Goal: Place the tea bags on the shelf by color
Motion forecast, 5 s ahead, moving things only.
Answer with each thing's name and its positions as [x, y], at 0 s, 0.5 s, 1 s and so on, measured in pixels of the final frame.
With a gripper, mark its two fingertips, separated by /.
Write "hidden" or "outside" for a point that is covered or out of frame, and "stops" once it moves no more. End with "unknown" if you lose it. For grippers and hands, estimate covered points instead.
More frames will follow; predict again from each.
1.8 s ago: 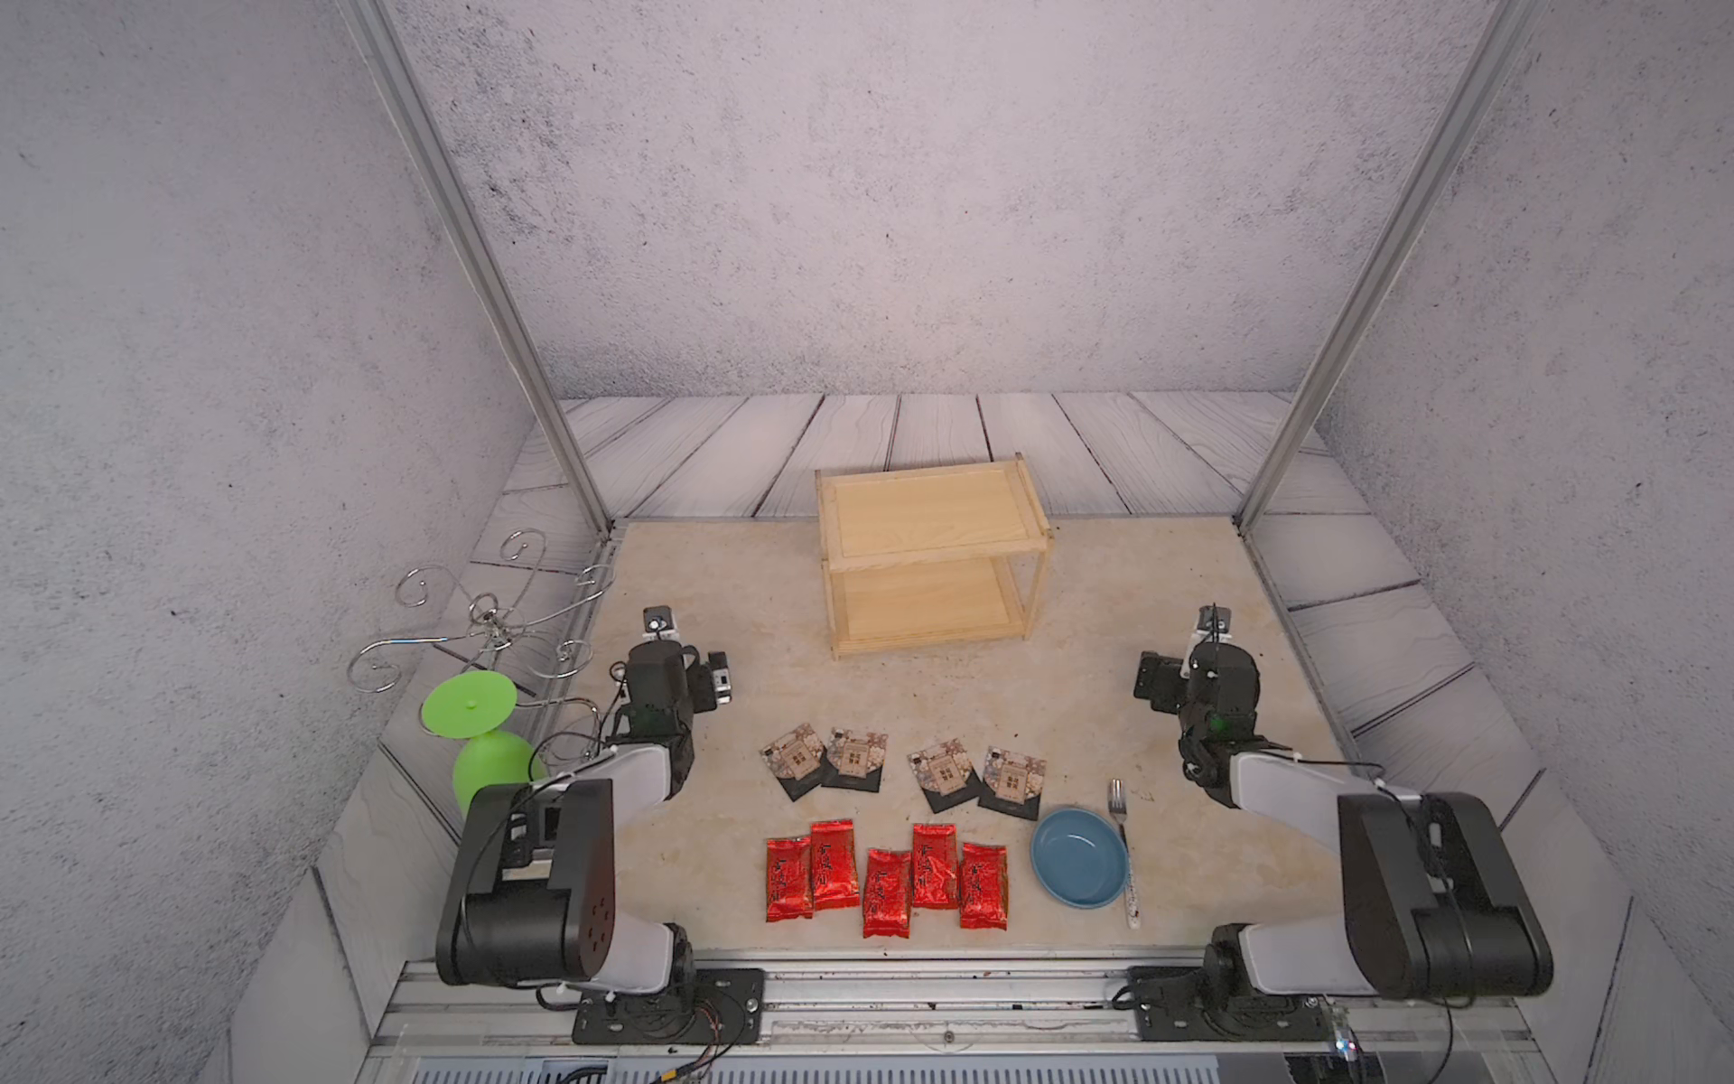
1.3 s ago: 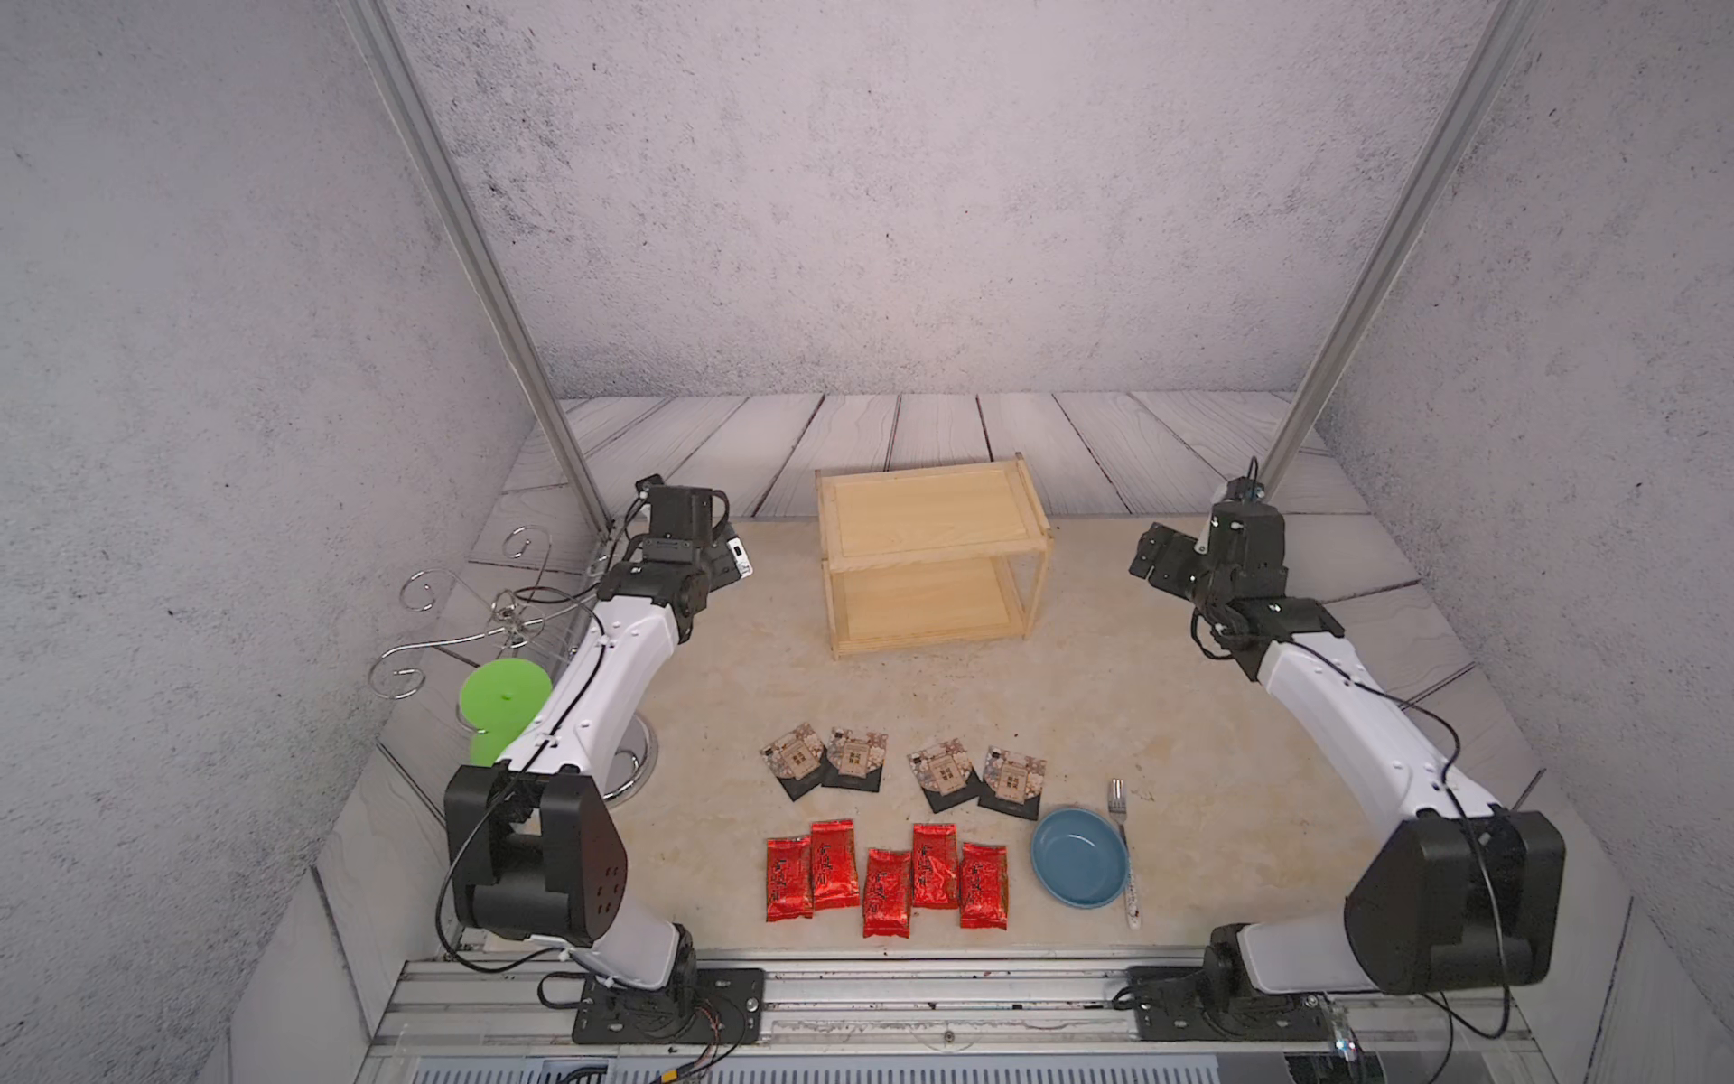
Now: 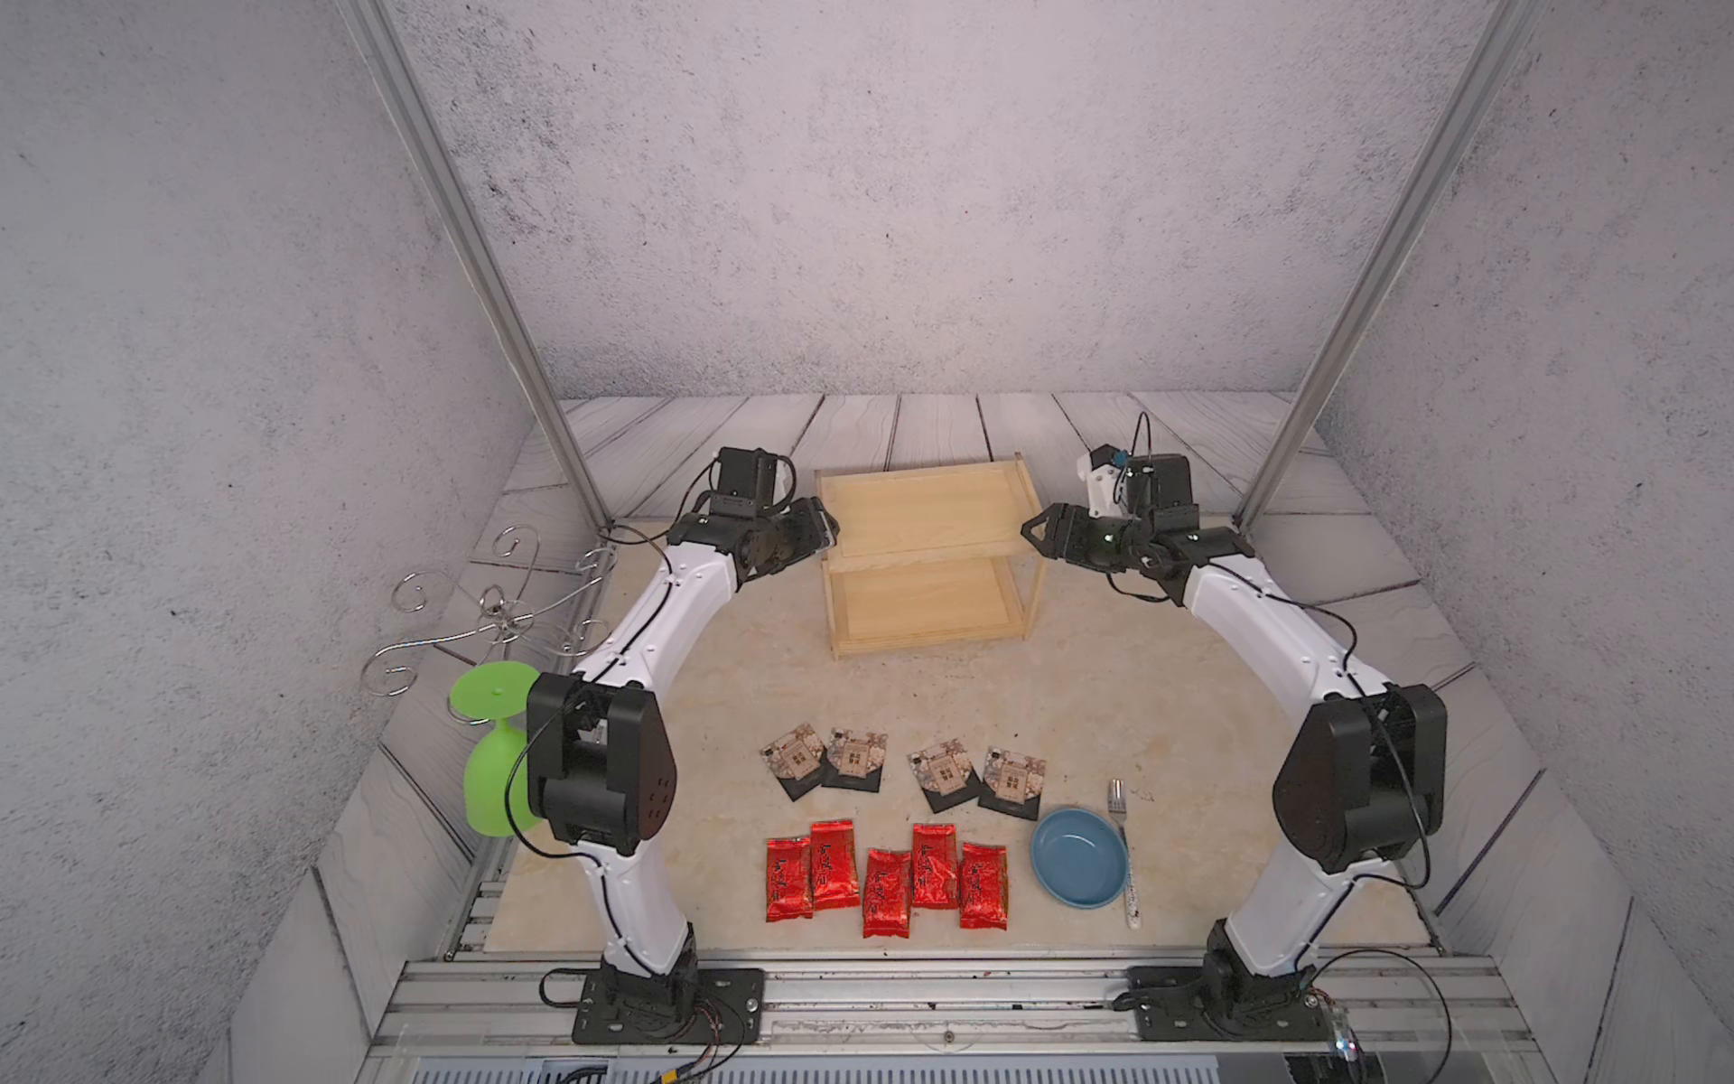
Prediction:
beige and black tea bag: [946, 775] [946, 775] [946, 775] [946, 775] [946, 775] [946, 775] [946, 775] [946, 775] [944, 775] [942, 773] [934, 738]
robot's left gripper: [804, 542]/[837, 526] [814, 512]/[842, 498] [817, 501]/[843, 488] [790, 506]/[831, 486] [773, 581]/[812, 564] [873, 733]/[902, 727] [895, 764]/[919, 759] [900, 767]/[919, 763] [913, 760]/[924, 757] [917, 758]/[917, 758] [916, 699]/[917, 699]
robot's right gripper: [1022, 529]/[1052, 538] [1017, 530]/[1042, 537] [1016, 515]/[1040, 523] [1027, 515]/[1057, 521] [1032, 618]/[1064, 618] [971, 737]/[988, 734] [962, 747]/[969, 746] [958, 750]/[962, 750] [954, 750]/[958, 750] [955, 751]/[959, 751] [977, 689]/[988, 688]

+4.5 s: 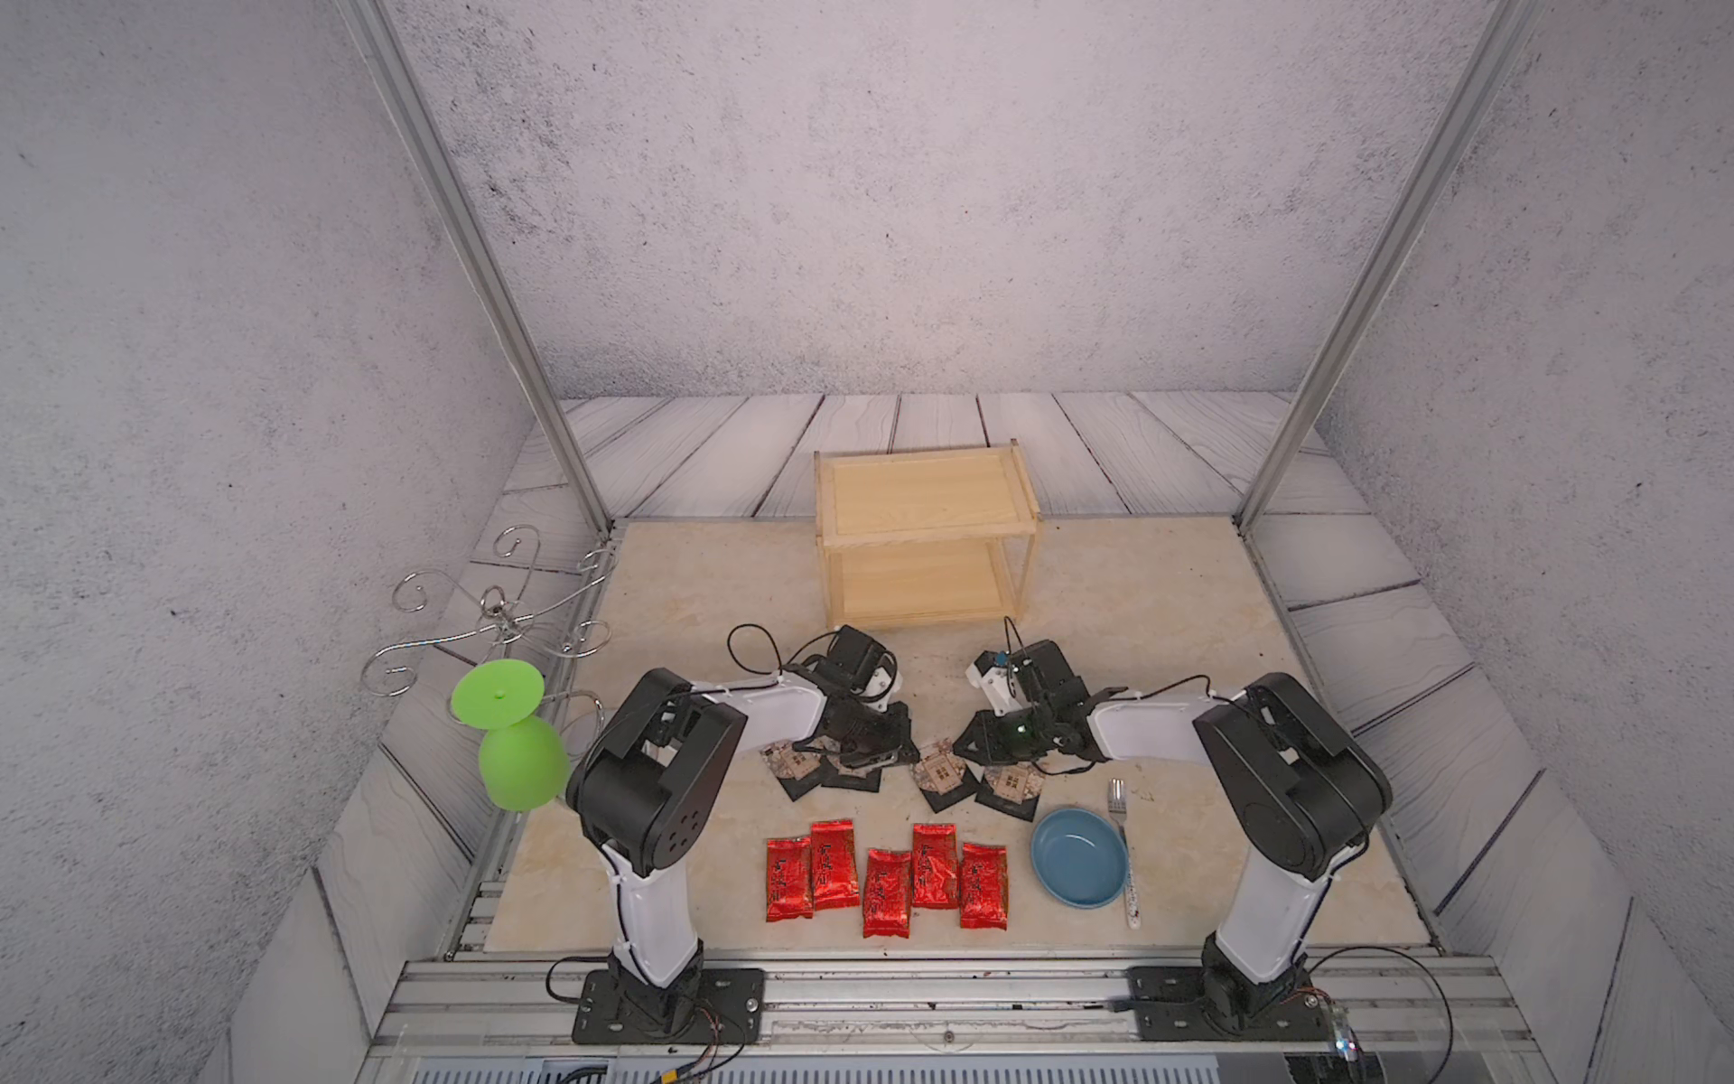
beige and black tea bag: [943, 775] [935, 741] [925, 702] [942, 694] [956, 681] [950, 678] [948, 620] [910, 514] [875, 494] [850, 501] [849, 504]
robot's left gripper: [917, 759]/[918, 759] [916, 702]/[917, 702] [912, 675]/[912, 675] [923, 670]/[923, 670] [935, 656]/[935, 656] [923, 655]/[923, 655] [836, 624]/[861, 616] [768, 637]/[804, 626] [756, 645]/[792, 633] stops
robot's right gripper: [954, 750]/[959, 750] [975, 693]/[986, 692] [994, 672]/[1007, 672] [991, 686]/[1005, 687] [965, 675]/[970, 674] [969, 676]/[970, 676] [970, 624]/[970, 624] [922, 509]/[923, 510] [887, 487]/[887, 488] [864, 497]/[864, 498] [868, 498]/[875, 504]

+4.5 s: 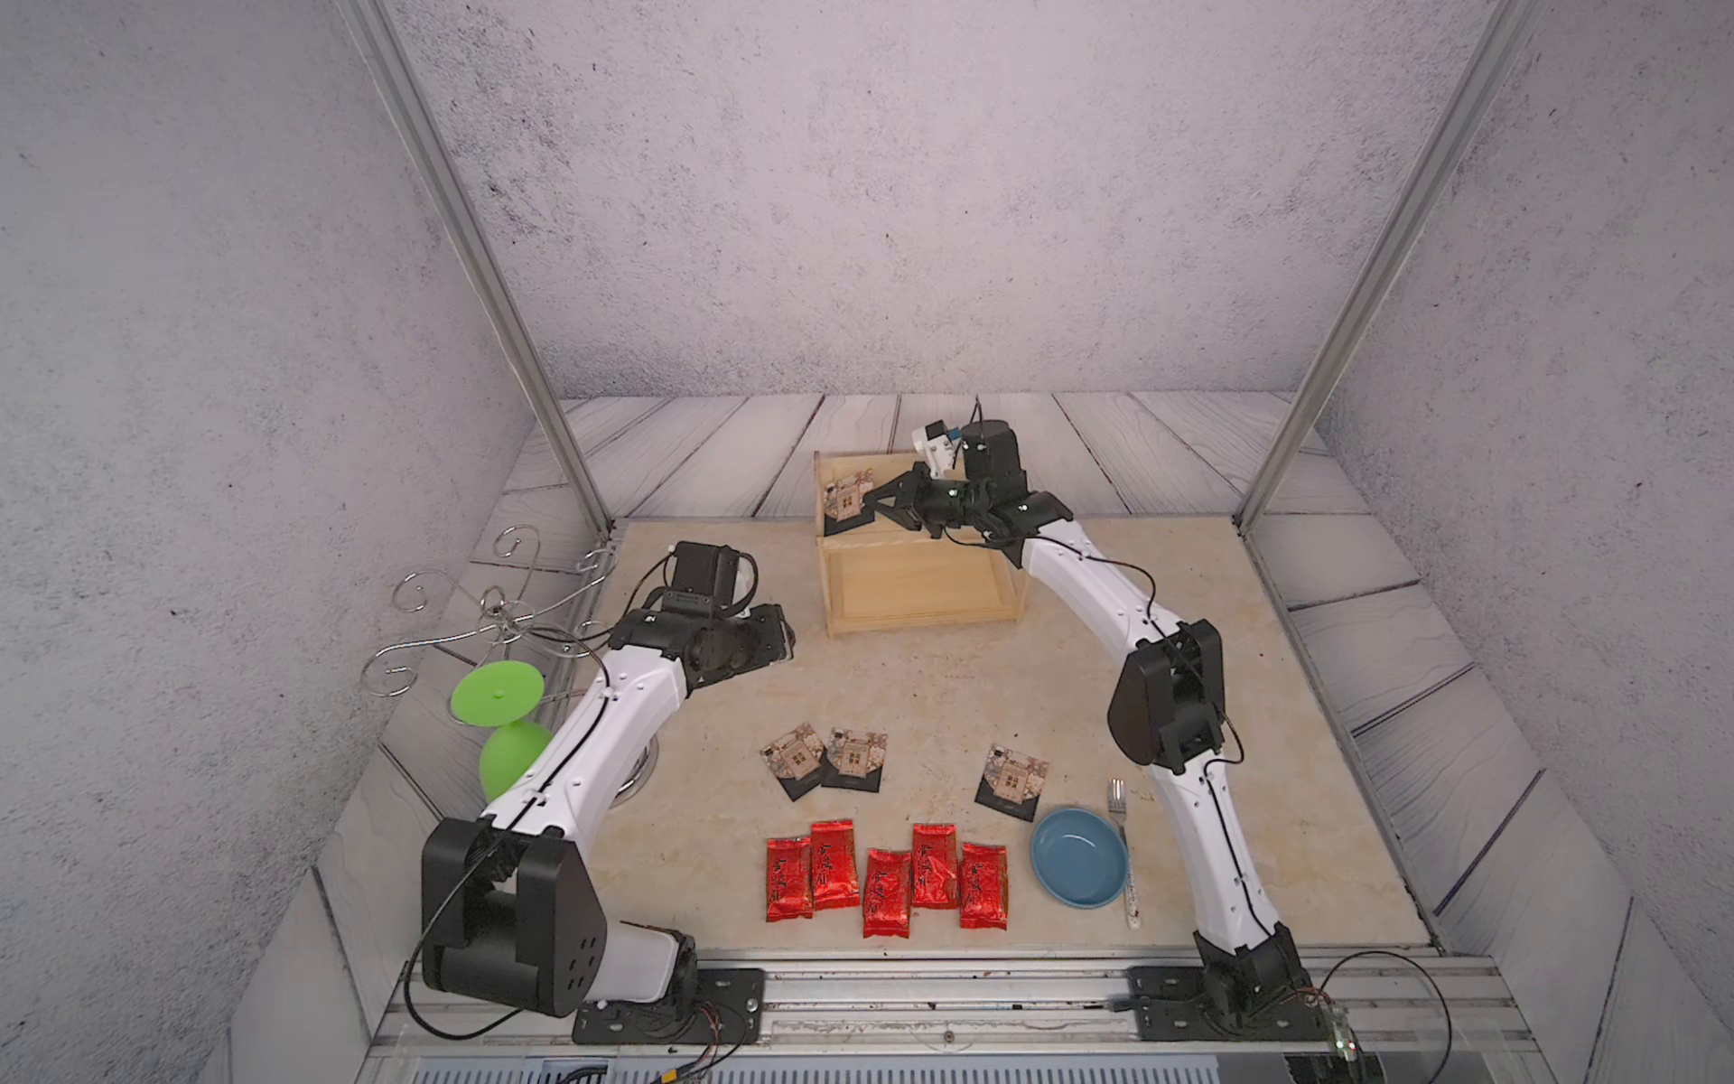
beige and black tea bag: [853, 759] [853, 759] [853, 759] [853, 759] [853, 759] [853, 759] [855, 758] [859, 757] [863, 752] [867, 731] [872, 710]
robot's left gripper: [755, 649]/[792, 638] [759, 652]/[795, 641] [759, 653]/[795, 641] [762, 653]/[797, 641] [793, 722]/[824, 710] [831, 751]/[856, 741] [831, 757]/[855, 746] [837, 756]/[859, 745] [836, 750]/[861, 737] [854, 707]/[874, 689] [863, 689]/[870, 683]
robot's right gripper: [864, 498]/[864, 498] [868, 498]/[876, 503] [864, 503]/[874, 508] [872, 502]/[890, 509] [913, 599]/[932, 599] [896, 720]/[909, 721] [887, 733]/[899, 736] [874, 744]/[885, 750] [878, 744]/[879, 744] [893, 702]/[894, 702] [884, 701]/[884, 702]

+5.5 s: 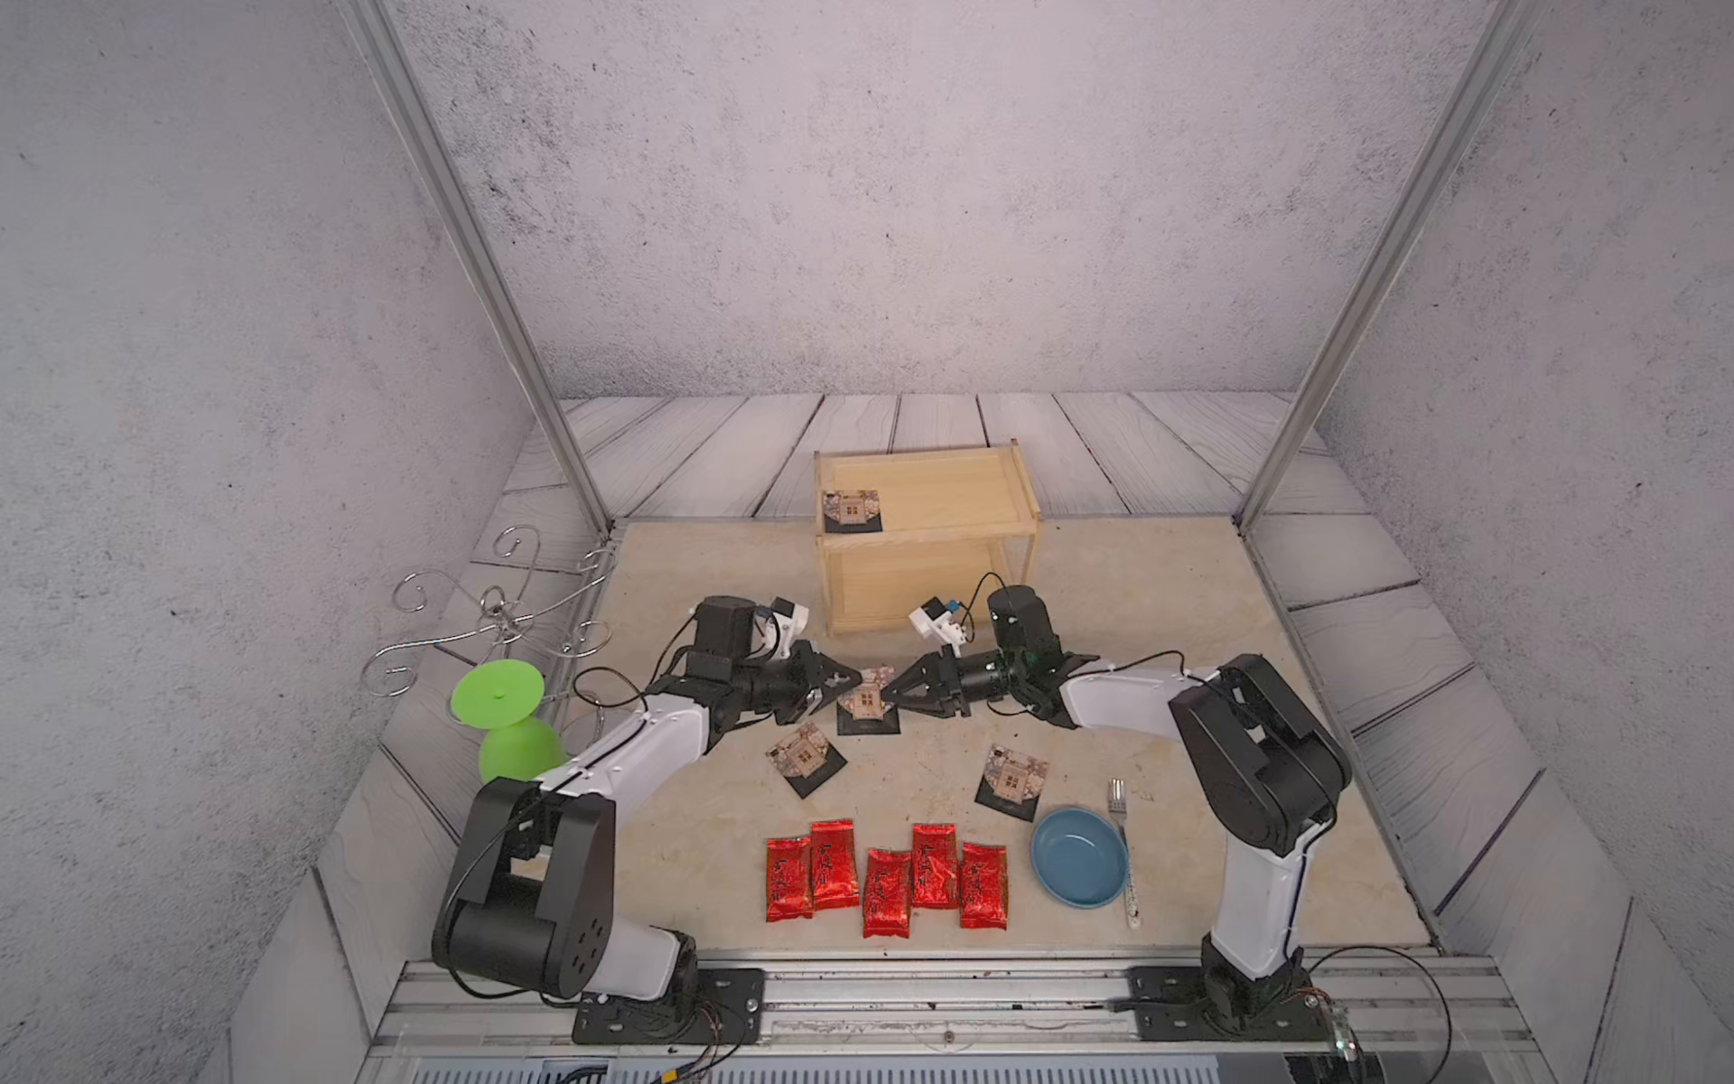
beige and black tea bag: [867, 702] [862, 686] [859, 683] [884, 614] [909, 545] [918, 505] [922, 497] [925, 499] [926, 501] [917, 502] [910, 504]
robot's left gripper: [858, 679]/[859, 678] [853, 664]/[854, 663] [850, 660]/[851, 659] [836, 671]/[852, 654] [812, 648]/[838, 625] stops
robot's right gripper: [881, 696]/[885, 701] [883, 692]/[886, 698] [881, 699]/[883, 703] [890, 690]/[891, 690] [935, 565]/[935, 565] [926, 509]/[927, 509] [937, 506]/[937, 506] [942, 511]/[945, 512] [943, 512]/[951, 512] [931, 513]/[940, 512] [926, 513]/[938, 512]

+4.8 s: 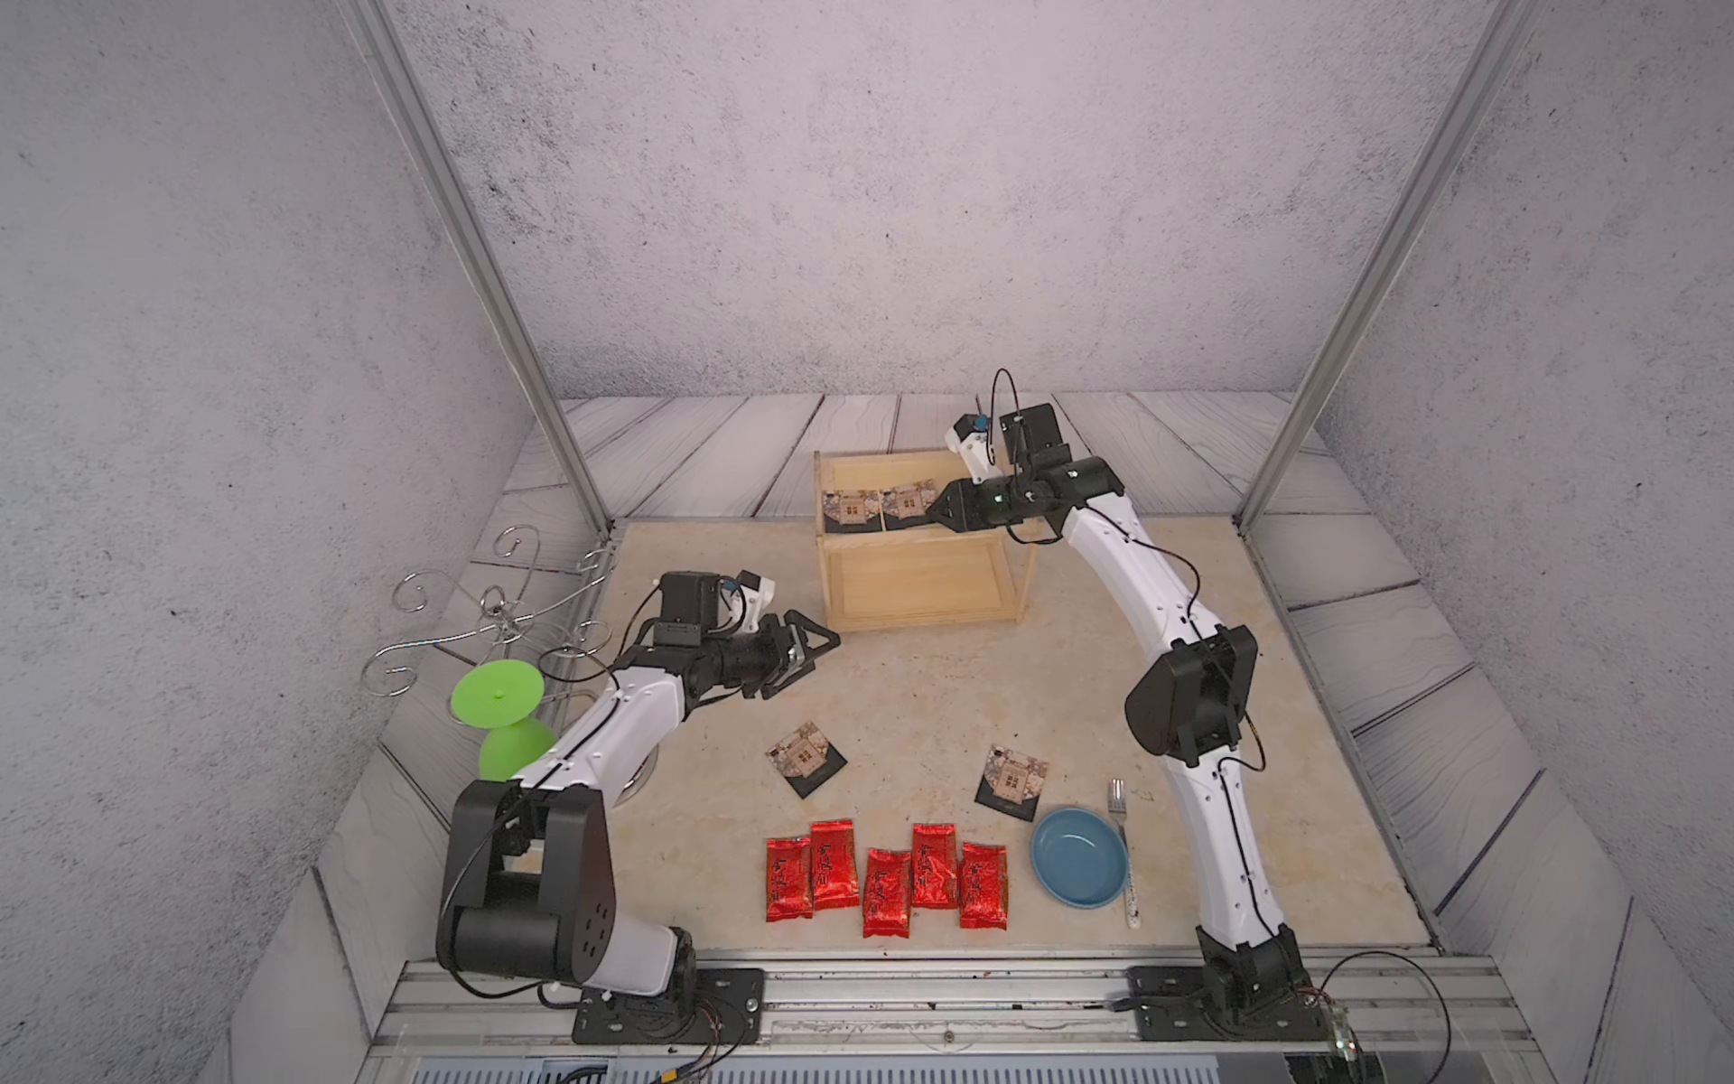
robot's left gripper: [813, 663]/[838, 639] [812, 658]/[836, 635] [811, 657]/[835, 633] [808, 655]/[832, 631] [774, 711]/[805, 683] [760, 768]/[789, 736] [777, 760]/[797, 735] [786, 756]/[799, 739] [801, 763]/[815, 748] stops
robot's right gripper: [927, 513]/[938, 512] [924, 514]/[936, 512] [918, 513]/[931, 511] [919, 510]/[942, 506] [904, 575]/[924, 568] [850, 717]/[863, 713] [835, 721]/[847, 718] [838, 732]/[850, 732] stops

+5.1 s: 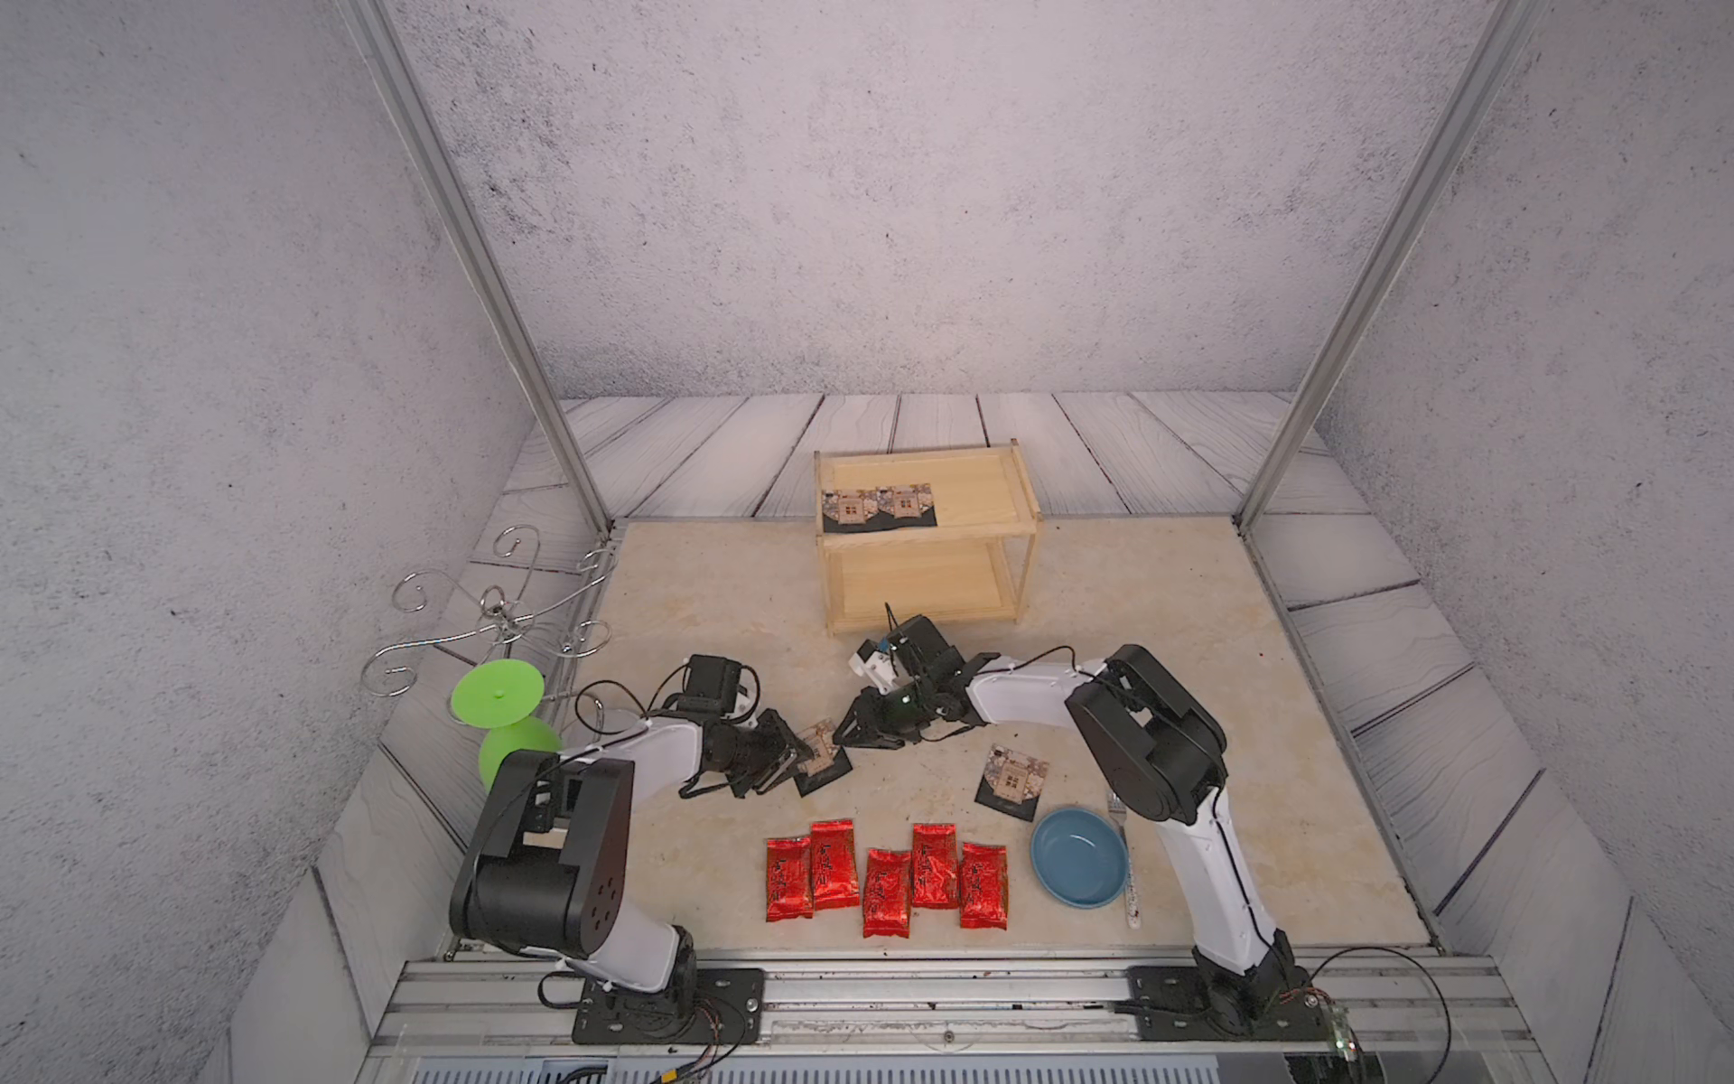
beige and black tea bag: [818, 759] [818, 758] [818, 756] [828, 728] [910, 645] [979, 493] [970, 484] [961, 487] [959, 492] stops
robot's left gripper: [798, 770]/[812, 755] [799, 768]/[813, 753] [799, 768]/[813, 753] [782, 737]/[798, 722] [774, 685]/[793, 669] [812, 662]/[833, 650] stops
robot's right gripper: [832, 742]/[844, 744] [825, 744]/[832, 747] [829, 746]/[831, 746] [840, 714]/[841, 714] [922, 639]/[923, 639] [995, 481]/[996, 481] [981, 477]/[982, 477] [973, 476]/[974, 477] [971, 478]/[975, 479] [974, 487]/[984, 490] [975, 487]/[989, 490]

